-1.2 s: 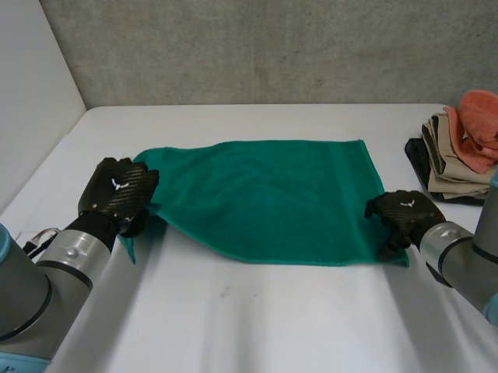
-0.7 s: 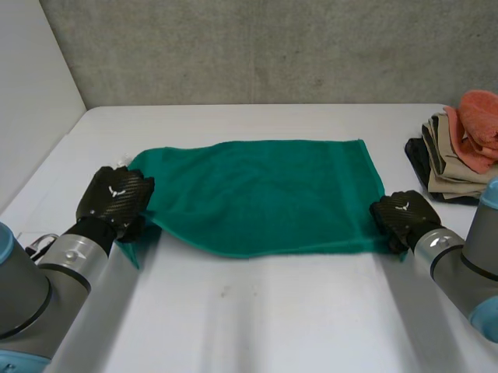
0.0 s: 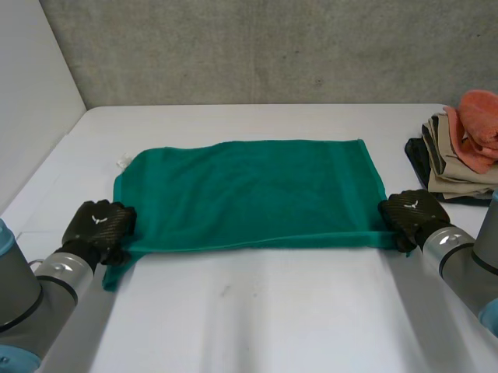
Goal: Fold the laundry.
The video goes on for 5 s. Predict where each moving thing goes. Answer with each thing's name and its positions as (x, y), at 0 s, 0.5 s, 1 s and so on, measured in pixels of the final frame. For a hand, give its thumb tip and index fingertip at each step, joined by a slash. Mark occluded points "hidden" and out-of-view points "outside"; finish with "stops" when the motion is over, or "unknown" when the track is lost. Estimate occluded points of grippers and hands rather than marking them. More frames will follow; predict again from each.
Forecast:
green towel: (254, 199) (260, 234) (259, 221) (261, 207) (263, 211) (260, 215) (256, 219) (250, 223) (242, 226) stops
left robot hand: (126, 256)/(131, 228) (113, 280)/(127, 257) (131, 214)/(142, 199) (149, 169)/(163, 127) (149, 180)/(168, 115) (147, 193)/(165, 123) (145, 206)/(163, 132) (148, 200)/(164, 123) (154, 184)/(167, 103) (218, 219)/(233, 148) (209, 230)/(227, 163)
right robot hand: (399, 246)/(386, 223) (418, 272)/(399, 256) (399, 211)/(385, 198) (388, 174)/(375, 133) (354, 192)/(335, 140) (288, 210)/(268, 173) (222, 228)/(200, 205) (199, 239)/(173, 218) (203, 244)/(173, 219) (266, 225)/(246, 170) (287, 227)/(263, 168)

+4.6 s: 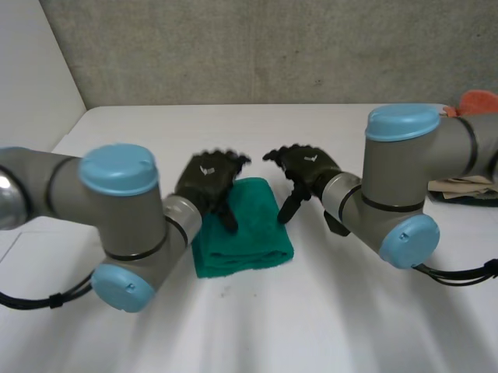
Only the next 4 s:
green towel: (240, 227) (241, 227) (238, 226) (243, 204) (342, 118) (480, 87) (479, 117) stops
left robot hand: (233, 228)/(249, 160) (203, 230)/(222, 163) (234, 212)/(278, 140) (250, 191)/(308, 113) (247, 153)/(303, 58) (252, 142)/(302, 39) (273, 164)/(330, 60) (253, 81)/(307, 12) (112, 139)/(126, 55)
right robot hand: (282, 220)/(265, 158) (289, 229)/(263, 170) (263, 236)/(244, 192) (255, 209)/(239, 175) (267, 163)/(249, 131) outside outside outside (372, 154)/(358, 69)

